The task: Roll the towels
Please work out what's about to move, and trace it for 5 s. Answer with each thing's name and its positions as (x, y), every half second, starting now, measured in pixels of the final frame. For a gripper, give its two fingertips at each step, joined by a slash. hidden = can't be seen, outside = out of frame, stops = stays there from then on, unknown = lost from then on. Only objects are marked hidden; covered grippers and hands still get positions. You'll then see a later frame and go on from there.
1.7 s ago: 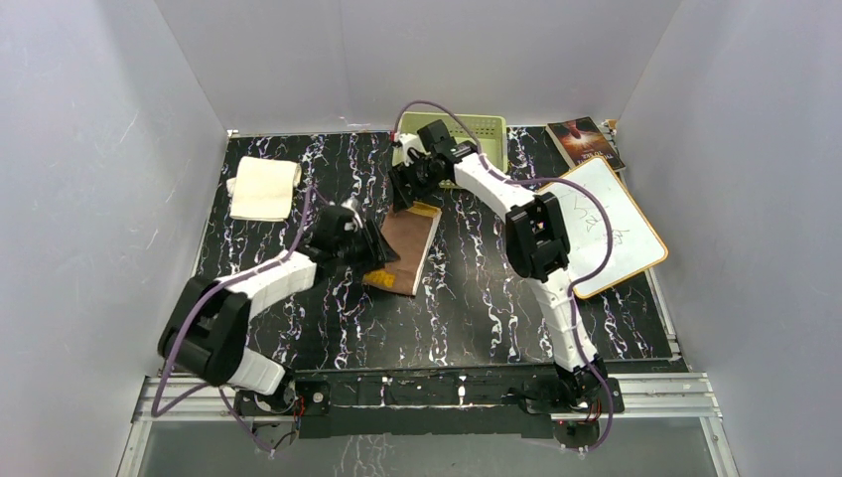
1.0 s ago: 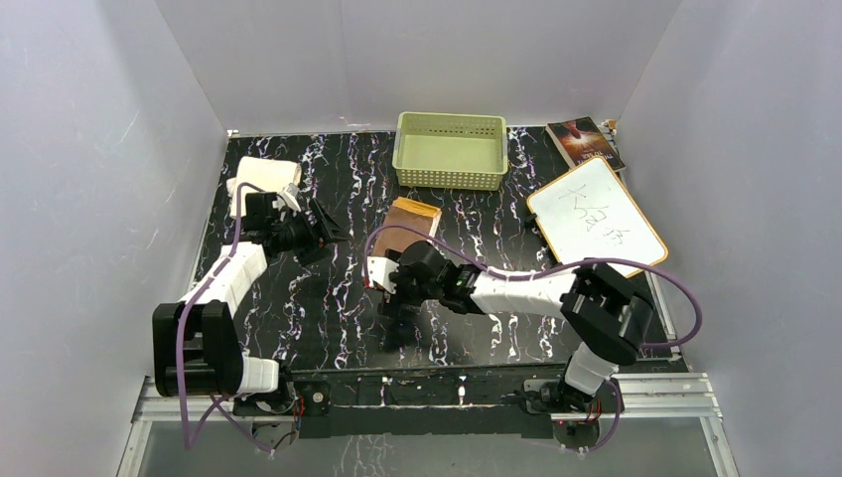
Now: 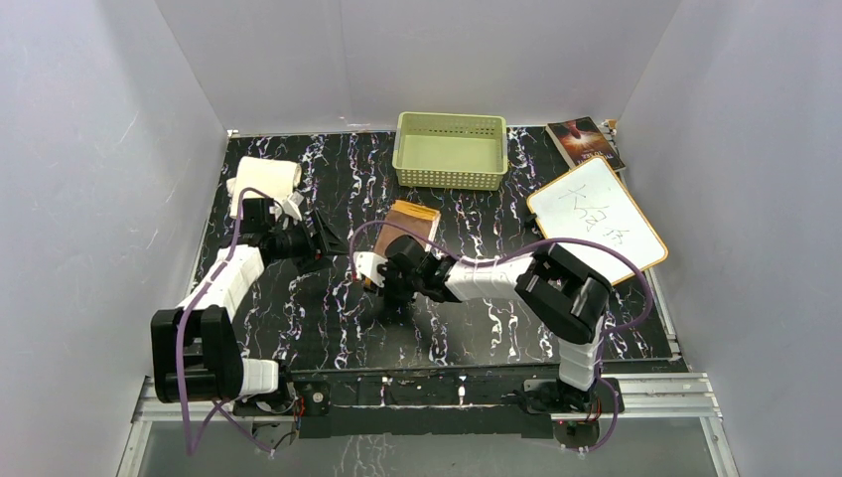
brown and yellow towel: (401, 248) (400, 248) (400, 250) (399, 253) (395, 258) (395, 257) (385, 261) (386, 254) stops
robot's left gripper: (333, 262)/(349, 250) (338, 265)/(352, 254) (344, 258)/(354, 248) (364, 264)/(372, 256) (357, 241)/(363, 237) (373, 264)/(374, 264) (375, 293)/(376, 292) (376, 285)/(377, 285) (371, 277)/(372, 277) stops
robot's right gripper: (385, 290)/(386, 287) (374, 271)/(376, 269) (377, 274)/(379, 274) (384, 275)/(385, 276) (390, 274)/(392, 273) (391, 281)/(392, 281) (406, 282)/(407, 282) (416, 274)/(418, 274) (397, 285)/(404, 262) (397, 302)/(398, 277) (392, 291)/(392, 282)

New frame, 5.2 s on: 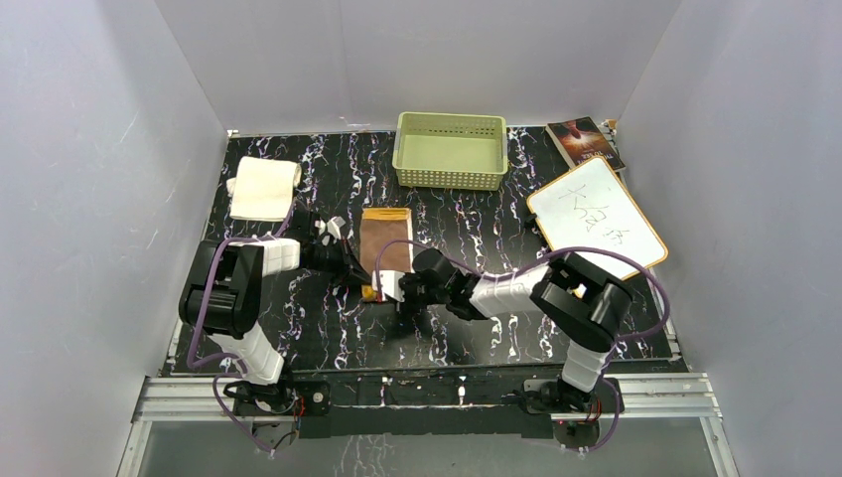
robot's left gripper: (371, 280)/(372, 280) (356, 228)/(362, 224) (363, 258)/(364, 258) (382, 278)/(383, 277) (377, 275)/(378, 274) (374, 272)/(374, 272) (377, 274)/(378, 273) stops
robot's right gripper: (394, 294)/(395, 291) (390, 287)/(391, 286) (387, 288)/(389, 288) (386, 284)/(388, 285) (386, 283)/(388, 284) (385, 276)/(392, 279) (386, 269)/(397, 251) (389, 303)/(385, 277) (392, 296)/(389, 283) (389, 287)/(386, 274) (388, 277)/(387, 274)

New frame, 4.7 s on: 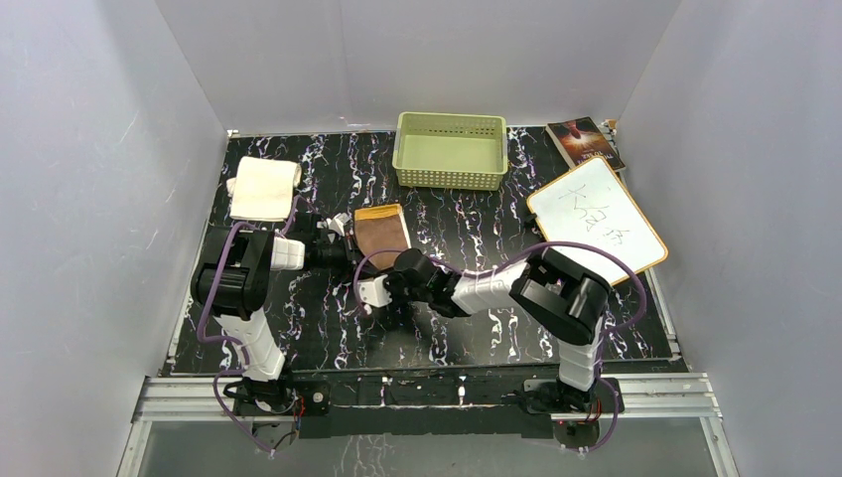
brown and yellow towel: (383, 245) (391, 260) (399, 275) (404, 286) (405, 283) (406, 283) (409, 280) (410, 276) (410, 275) (410, 274) (417, 276)
robot's left gripper: (380, 275)/(381, 274) (383, 276)/(384, 276) (368, 265)/(374, 261) (349, 246)/(357, 242) (377, 268)/(378, 268) (384, 292)/(385, 291) (387, 290)/(387, 290) (388, 291)/(389, 290) (388, 291)/(389, 290) (388, 290)/(389, 289) (368, 250)/(379, 247)
robot's right gripper: (389, 281)/(387, 270) (386, 284)/(386, 281) (383, 307)/(384, 305) (386, 307)/(387, 307) (391, 300)/(392, 300) (391, 299)/(393, 300) (390, 283)/(405, 278) (385, 298)/(396, 276) (392, 309)/(399, 288) (400, 298)/(401, 295) (407, 292)/(410, 290)

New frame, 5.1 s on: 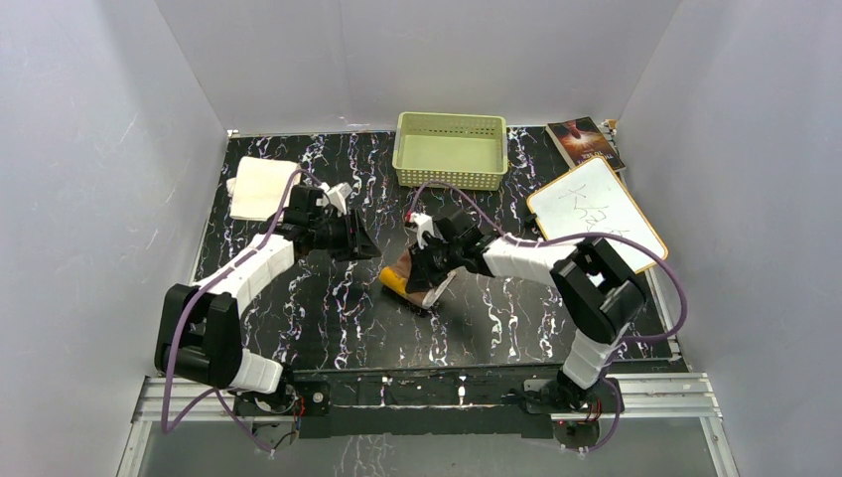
robot's left gripper: (372, 255)/(380, 253) (400, 267)/(401, 267) (407, 280)/(407, 280) (417, 278)/(418, 278) (418, 279)/(419, 279) (416, 280)/(417, 279) (366, 260)/(379, 255) (390, 264)/(393, 264) (407, 270)/(408, 270) (413, 267)/(414, 267) (415, 267)/(416, 267)
robot's right gripper: (406, 290)/(408, 288) (412, 294)/(413, 295) (413, 291)/(416, 294) (413, 265)/(428, 254) (410, 301)/(419, 284) (416, 294)/(419, 289) (415, 289)/(418, 286) (418, 280)/(420, 281) (422, 281)/(424, 284) (423, 261)/(436, 257) (418, 283)/(429, 269)

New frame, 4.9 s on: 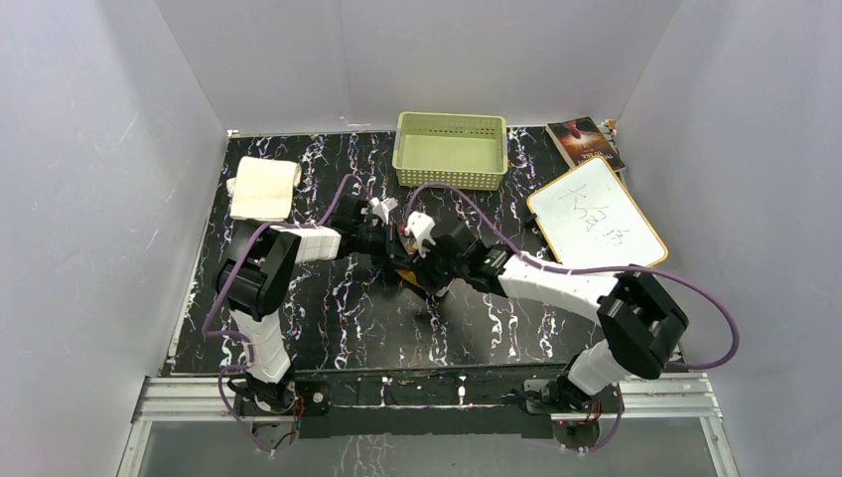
brown and yellow towel: (426, 270) (425, 270) (424, 270) (426, 267) (432, 266) (436, 267) (438, 265) stops
robot's left gripper: (415, 267)/(416, 267) (415, 268)/(416, 267) (411, 266)/(415, 265) (392, 241)/(403, 238) (404, 265)/(417, 261) (417, 265)/(431, 259) (425, 259)/(434, 255) (424, 256)/(434, 253) (423, 257)/(435, 253) (425, 255)/(445, 248) (430, 253)/(448, 247)
robot's right gripper: (418, 279)/(430, 265) (421, 289)/(431, 275) (426, 282)/(432, 275) (429, 271)/(434, 268) (434, 270)/(437, 270) (439, 270)/(441, 271) (440, 265)/(448, 267) (433, 257)/(449, 249) (430, 275)/(447, 264) (432, 273)/(443, 267) (439, 268)/(447, 265)

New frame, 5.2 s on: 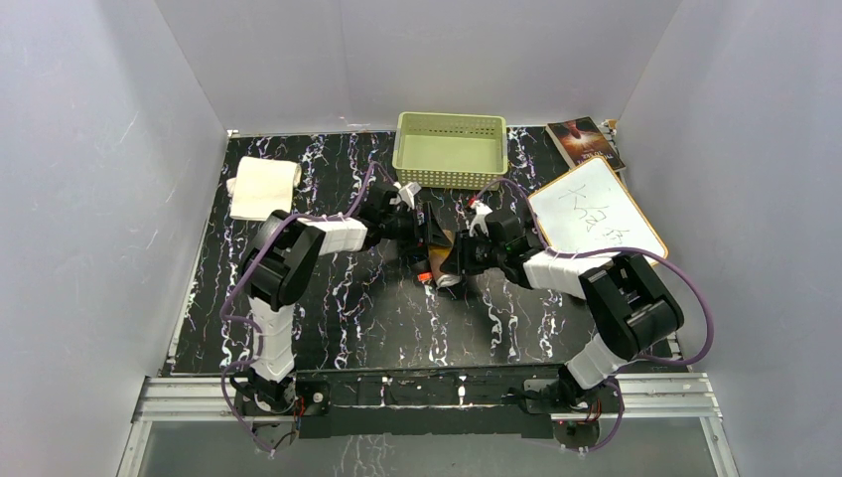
brown and yellow towel: (445, 260) (447, 260) (449, 260) (451, 260) (450, 260) (450, 260) (446, 257) (437, 222) (438, 173) (451, 116) (459, 116)
robot's left gripper: (432, 252)/(450, 245) (436, 249)/(453, 243) (437, 249)/(452, 243) (437, 249)/(451, 244) (437, 249)/(451, 244) (437, 249)/(451, 244) (430, 242)/(449, 235) (361, 224)/(385, 210) (347, 222)/(371, 209) (343, 228)/(368, 215) (346, 205)/(369, 193)
robot's right gripper: (443, 267)/(450, 266) (448, 269)/(454, 269) (451, 270)/(463, 272) (444, 270)/(473, 265) (440, 270)/(469, 262) (442, 272)/(464, 266) (441, 269)/(456, 265) (441, 255)/(455, 253) (433, 187)/(447, 185) (452, 128)/(465, 127) (458, 133)/(471, 130)

